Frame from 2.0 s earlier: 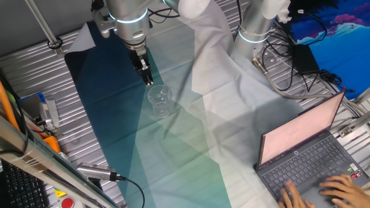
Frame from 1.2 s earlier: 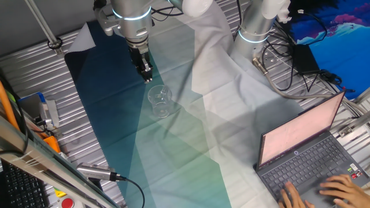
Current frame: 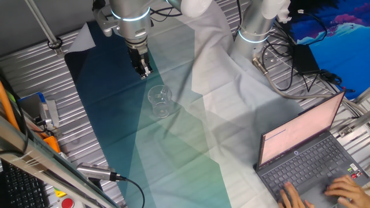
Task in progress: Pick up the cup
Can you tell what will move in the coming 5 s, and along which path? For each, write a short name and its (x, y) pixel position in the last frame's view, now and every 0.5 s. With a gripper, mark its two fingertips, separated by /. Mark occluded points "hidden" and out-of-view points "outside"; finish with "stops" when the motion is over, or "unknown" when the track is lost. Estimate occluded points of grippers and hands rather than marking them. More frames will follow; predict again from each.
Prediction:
gripper: (143, 77)/(143, 77) (143, 77)/(143, 77) (143, 77)/(143, 77) (143, 77)/(143, 77) (144, 77)/(144, 77) (138, 81)/(138, 81) (141, 83)/(141, 83) (145, 86)/(145, 86) stops

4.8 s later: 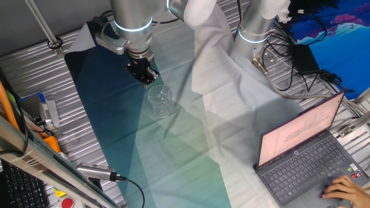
gripper: (145, 86)/(145, 86) (152, 89)/(152, 88) (159, 92)/(149, 89) (169, 96)/(148, 89) (171, 96)/(148, 89) (173, 96)/(150, 89) stops

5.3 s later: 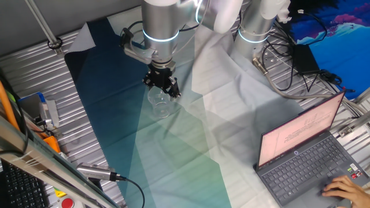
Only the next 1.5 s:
clear plastic cup: (160, 102) (160, 93) (161, 87) (161, 88)
gripper: (172, 99)/(151, 90) (172, 90)/(152, 80) (173, 85)/(153, 74) (174, 86)/(153, 75)

